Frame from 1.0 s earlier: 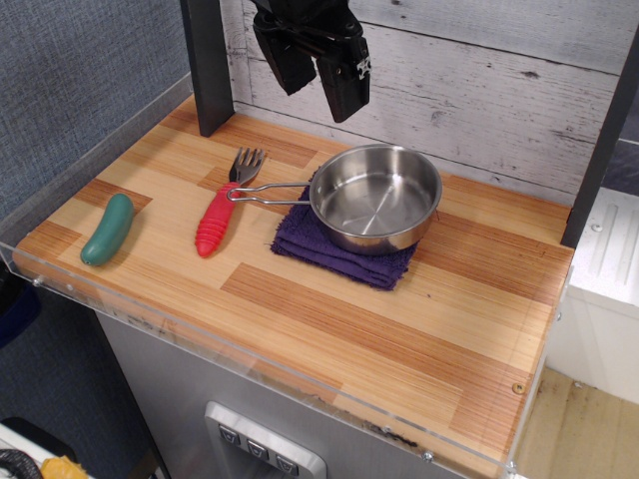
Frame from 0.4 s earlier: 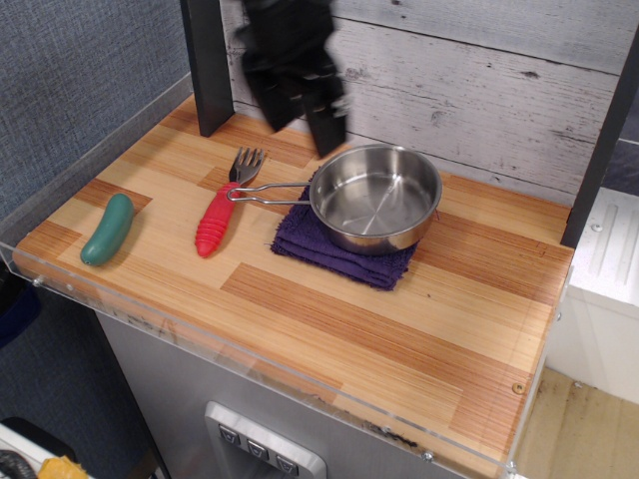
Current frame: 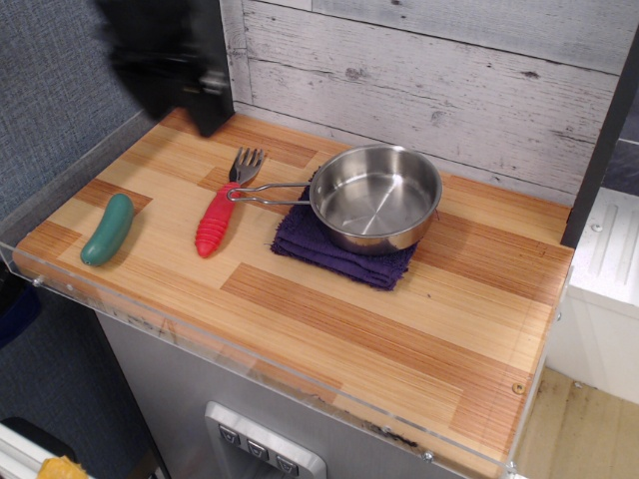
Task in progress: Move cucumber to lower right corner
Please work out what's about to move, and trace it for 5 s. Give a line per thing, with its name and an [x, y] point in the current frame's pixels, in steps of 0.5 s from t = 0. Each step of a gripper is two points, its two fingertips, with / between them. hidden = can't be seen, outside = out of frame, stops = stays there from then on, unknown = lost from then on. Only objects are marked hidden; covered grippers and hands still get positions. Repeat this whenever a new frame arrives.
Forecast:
green toy cucumber: [108, 231] [108, 231] [108, 231] [108, 231] [108, 231] [106, 224] [110, 199] [155, 152] [243, 201] [345, 270] [397, 310]
black robot gripper: [161, 116]/[211, 131] [89, 158]/[143, 170] [52, 200]/[111, 209] [65, 235]/[129, 241] [69, 246]/[133, 255] [84, 244]/[121, 252] [86, 219]/[125, 229] [130, 172]/[169, 187] [215, 219]/[248, 242] [313, 288]/[342, 317] [367, 325]/[389, 354]

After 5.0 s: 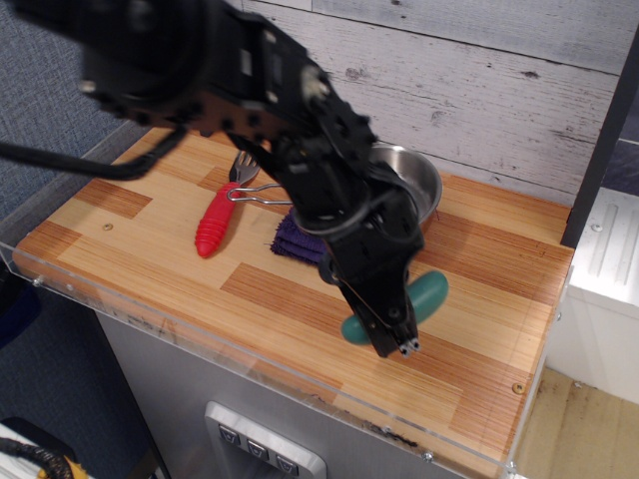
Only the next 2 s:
green toy cucumber: [397, 310] [417, 333] [407, 346] stops
black robot gripper: [367, 325]/[389, 354] [387, 343]/[407, 374] [383, 354]/[402, 385] [363, 316]/[399, 380] [349, 257]/[392, 317]

